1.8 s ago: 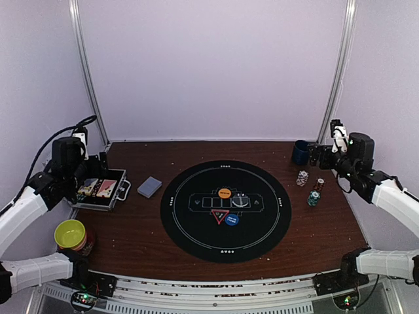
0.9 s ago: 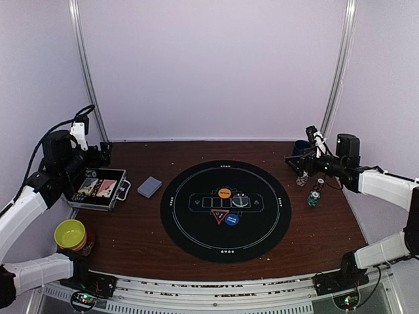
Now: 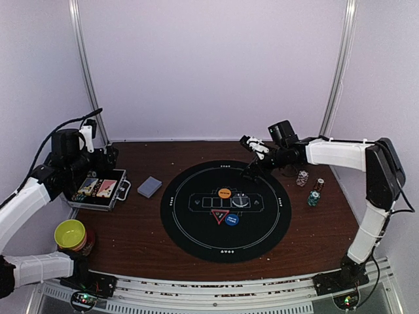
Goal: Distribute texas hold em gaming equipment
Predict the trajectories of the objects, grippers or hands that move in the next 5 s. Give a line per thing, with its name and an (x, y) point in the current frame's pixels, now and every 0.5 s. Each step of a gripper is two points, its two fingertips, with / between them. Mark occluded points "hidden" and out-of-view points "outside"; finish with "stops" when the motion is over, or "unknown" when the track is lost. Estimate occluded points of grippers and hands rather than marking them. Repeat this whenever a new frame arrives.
clear round dealer button: (240, 200) (240, 200) (240, 200) (240, 200) (240, 200) (240, 200) (209, 188) (185, 183) (176, 193) (168, 201) (168, 199)
right gripper: (251, 181)/(241, 174) (249, 189)/(239, 182) (248, 197)/(237, 190) (246, 206)/(234, 198) (245, 206)/(234, 199) (242, 205)/(234, 199) (209, 193)/(203, 186) (184, 189)/(178, 180) (174, 199)/(169, 191) (166, 208)/(161, 200) (166, 208)/(162, 200)

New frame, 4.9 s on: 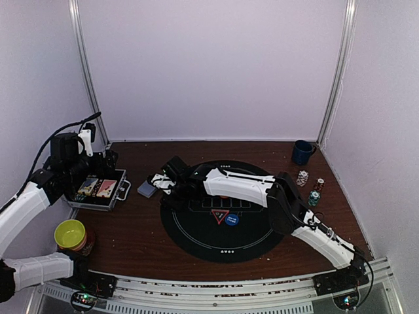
right gripper: (166, 208)/(162, 200) (168, 209)/(161, 199) (176, 205)/(167, 195) (211, 195)/(199, 188) (239, 200)/(226, 194) (242, 215)/(229, 209) (239, 224)/(226, 218) (238, 224)/(227, 218) (237, 222)/(228, 217) (235, 216)/(228, 211) (233, 201)/(225, 196)

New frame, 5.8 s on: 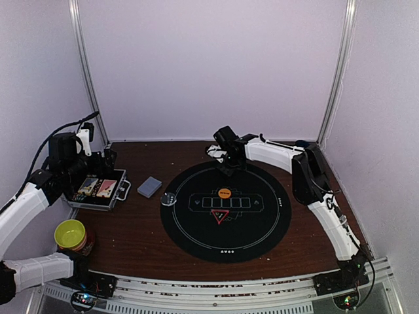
orange big blind button: (225, 193) (225, 193) (225, 193) (225, 193) (225, 193) (225, 193) (225, 193) (230, 193) (236, 194) (239, 211) (238, 234)
right gripper: (228, 175)/(221, 169) (227, 172)/(219, 166) (227, 173)/(217, 165) (228, 167)/(218, 160) (232, 177)/(221, 171) (228, 195)/(217, 189) (227, 198)/(218, 192) (232, 198)/(224, 193) (239, 198)/(231, 193) (241, 216)/(235, 209) (240, 240)/(236, 230)

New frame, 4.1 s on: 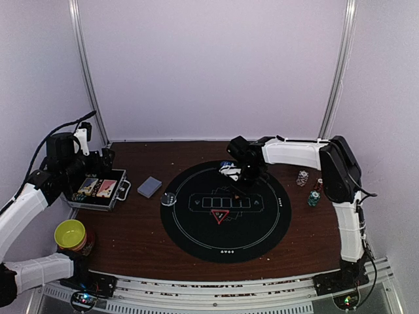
orange big blind button: (238, 194) (239, 217) (235, 239) (228, 251) stops
red triangular all-in marker: (220, 215) (220, 215) (220, 215) (220, 215) (220, 215) (220, 215) (220, 215) (233, 210) (257, 201) (278, 193) (278, 193)
right gripper: (241, 198)/(233, 193) (241, 223)/(236, 214) (237, 245)/(232, 235) (231, 257)/(225, 246) (230, 254)/(223, 243) (226, 241)/(217, 231) (222, 227)/(212, 219) (234, 216)/(224, 209) (258, 206)/(249, 199) (276, 192)/(269, 185) (265, 160)/(254, 153)

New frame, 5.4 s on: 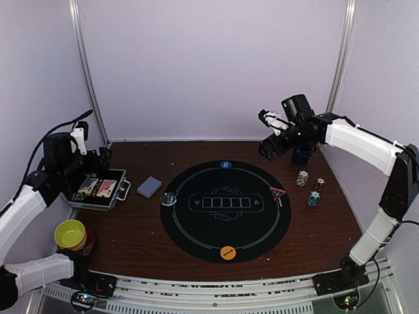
right gripper: (270, 160)/(259, 152) (281, 159)/(272, 151) (292, 167)/(283, 160) (302, 169)/(293, 163) (306, 169)/(298, 164) (306, 173)/(297, 168) (305, 176)/(297, 172) (306, 176)/(297, 172) (306, 176)/(298, 173) (306, 176)/(299, 173) (301, 173)/(294, 170)

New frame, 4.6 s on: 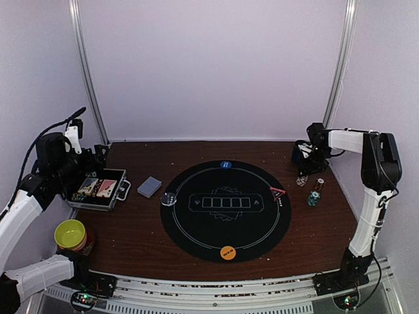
small stack of white poker chips: (303, 174) hidden hidden hidden hidden hidden hidden (236, 164) stops
right gripper: (306, 176)/(299, 173) (299, 172)/(292, 169) (266, 161)/(260, 158) (246, 162)/(240, 159) (240, 167)/(233, 162) (239, 168)/(232, 163) (240, 169)/(230, 162) (239, 158)/(230, 152) (285, 168)/(275, 163) (305, 175)/(296, 171) (303, 178)/(294, 174)

